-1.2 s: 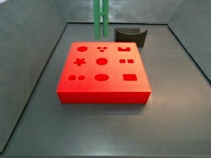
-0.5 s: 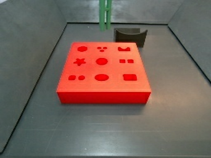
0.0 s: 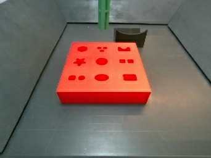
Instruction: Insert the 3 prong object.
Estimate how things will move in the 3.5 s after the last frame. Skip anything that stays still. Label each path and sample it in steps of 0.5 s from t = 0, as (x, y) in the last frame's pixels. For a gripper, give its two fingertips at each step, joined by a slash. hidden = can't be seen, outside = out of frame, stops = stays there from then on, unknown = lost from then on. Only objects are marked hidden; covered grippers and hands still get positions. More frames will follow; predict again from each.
green three-prong peg: (104, 2) (104, 4) (107, 9) (108, 18) (105, 23) (104, 29) (104, 34) (104, 38)
gripper: outside outside outside (114, 4)/(102, 6) (110, 12)/(99, 13) (109, 14)/(97, 15) (109, 24)/(98, 26) (110, 30)/(99, 32)

